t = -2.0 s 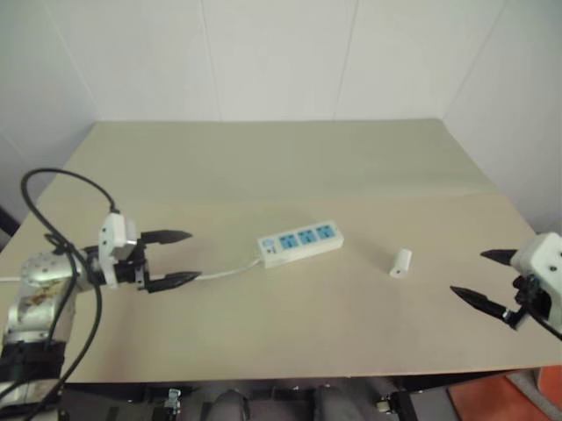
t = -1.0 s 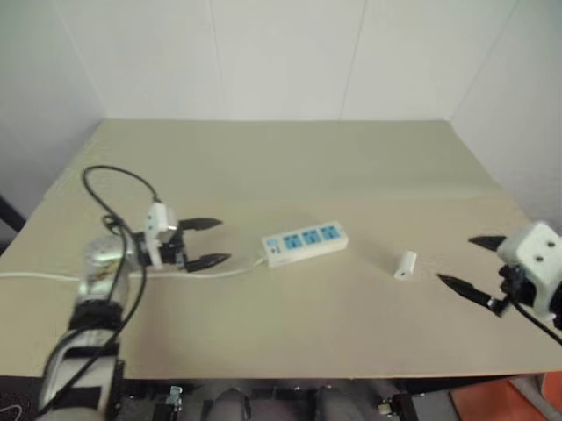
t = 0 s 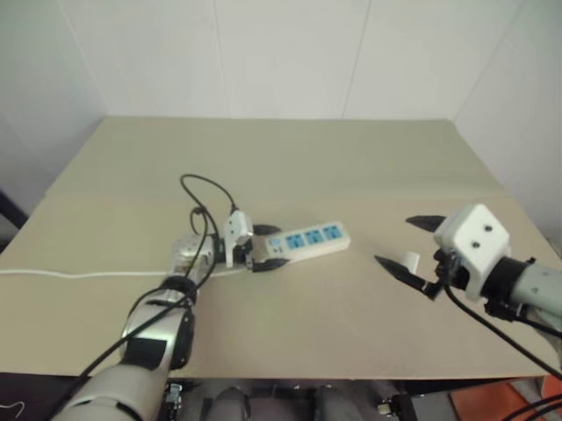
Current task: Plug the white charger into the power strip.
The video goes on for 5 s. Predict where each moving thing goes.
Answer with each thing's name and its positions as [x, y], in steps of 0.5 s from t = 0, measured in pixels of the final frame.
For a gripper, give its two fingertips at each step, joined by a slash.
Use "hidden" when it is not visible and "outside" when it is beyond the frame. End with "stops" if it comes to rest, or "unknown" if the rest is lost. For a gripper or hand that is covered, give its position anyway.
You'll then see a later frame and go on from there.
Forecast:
white power strip with blue sockets: [307, 243] [307, 243] [306, 243] [305, 259] [300, 275] [299, 279] [298, 281] [298, 284] stops
white charger: [408, 266] [408, 266] [408, 266] [405, 265] [399, 262] [397, 261] [396, 261] [395, 261] [398, 261] [363, 221] [324, 240]
left gripper: [282, 229]/[290, 261] [279, 231]/[289, 261] [277, 233]/[289, 261] [274, 245]/[284, 275] [270, 257]/[276, 291] [268, 262]/[273, 296] [268, 264]/[273, 299] [268, 266]/[272, 301] [267, 267]/[271, 301] [270, 268]/[274, 303] [272, 267]/[277, 301]
right gripper: [405, 220]/[374, 255] [405, 222]/[374, 256] [406, 225]/[374, 257] [419, 230]/[402, 271] [399, 259]/[424, 287] [382, 266]/[416, 283] [374, 265]/[409, 280] [371, 262]/[406, 278] [385, 267]/[405, 272] [350, 212]/[353, 229] [312, 229]/[310, 247]

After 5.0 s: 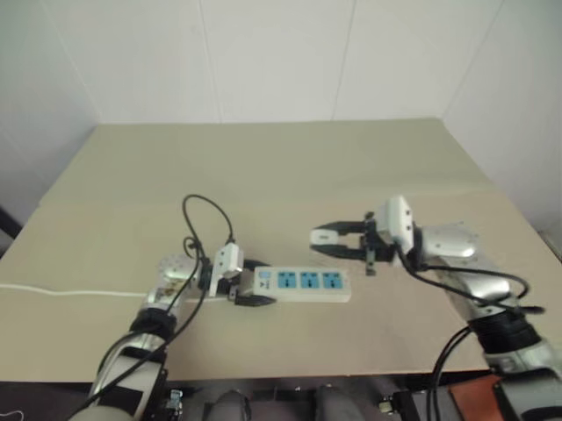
white charger: [324, 240] [290, 252] [284, 254] [281, 259] [284, 262] [284, 261] [288, 265] [287, 266] [284, 267] stops
right gripper: [312, 229]/[310, 247] [281, 239]/[277, 255] [276, 242]/[271, 257] [273, 246]/[269, 261] [276, 249]/[272, 264] [277, 247]/[272, 262] [280, 252]/[276, 267] [279, 253]/[275, 268] [276, 254]/[273, 268] [274, 253]/[270, 268] [275, 251]/[270, 281]

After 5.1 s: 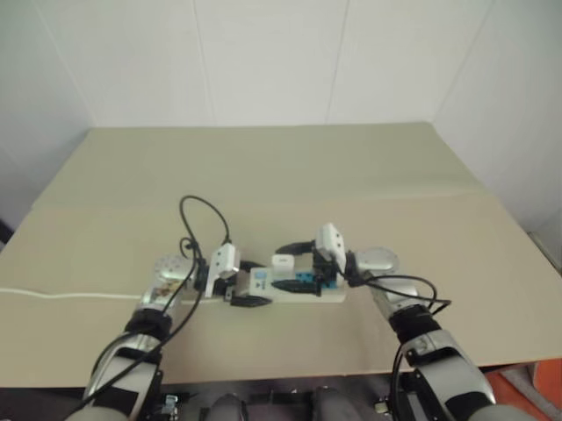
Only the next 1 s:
left gripper: [266, 267]/[272, 302] [262, 249]/[261, 286] [196, 251]/[191, 289]
right gripper: [275, 251]/[270, 284] [305, 252]/[302, 287] [406, 248]/[404, 289]

